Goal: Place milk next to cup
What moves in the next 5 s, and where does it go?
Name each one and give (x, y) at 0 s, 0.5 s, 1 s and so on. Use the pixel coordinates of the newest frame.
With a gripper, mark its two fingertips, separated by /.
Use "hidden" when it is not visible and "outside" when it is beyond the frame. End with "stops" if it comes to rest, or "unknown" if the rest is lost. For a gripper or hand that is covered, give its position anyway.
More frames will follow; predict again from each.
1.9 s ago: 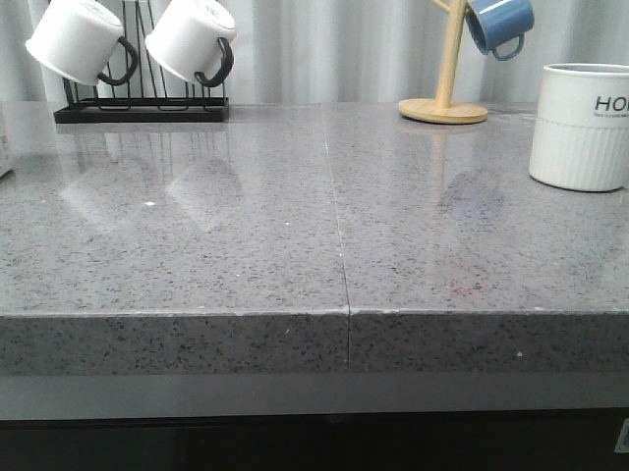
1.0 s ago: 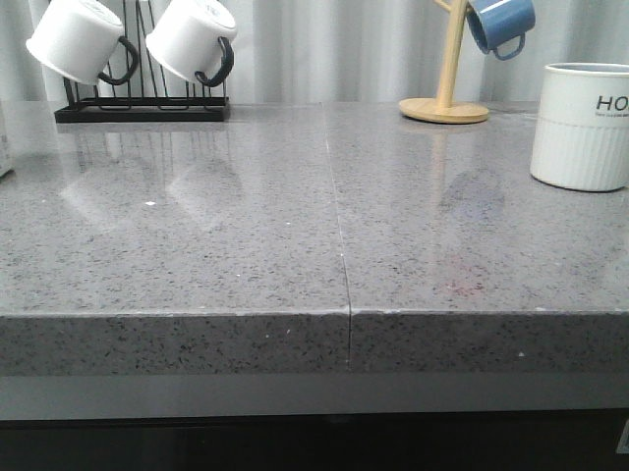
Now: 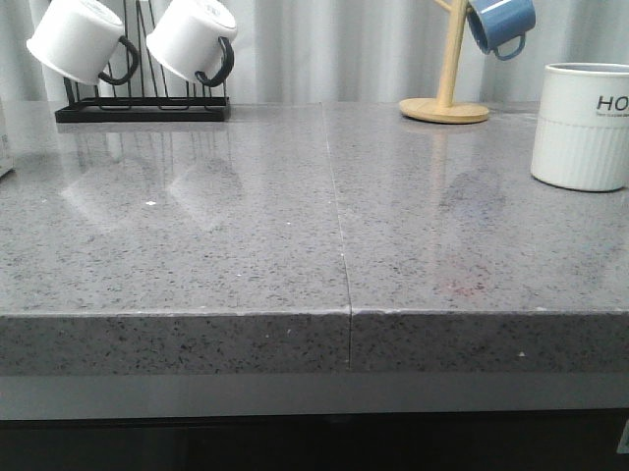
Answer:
white HOME mug: (588, 127) (568, 110) (548, 92) (527, 76) (365, 100) (356, 117) (346, 132) stops
robot's right gripper: outside outside outside (599, 82)/(604, 82) (418, 103)/(422, 102) (390, 141)/(417, 140) (511, 126)/(512, 126) outside outside stops

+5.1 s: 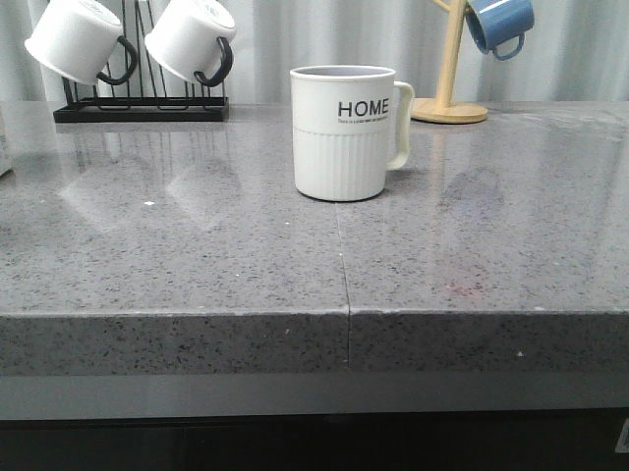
blue and white milk carton: (0, 108) (0, 106) (8, 64) (124, 75) (241, 86) (247, 89) stops
robot's left gripper: outside outside outside/(49, 55) (214, 70)/(261, 61) (273, 95)/(326, 85) (237, 72)/(313, 53) (51, 24)/(64, 21) outside outside outside outside

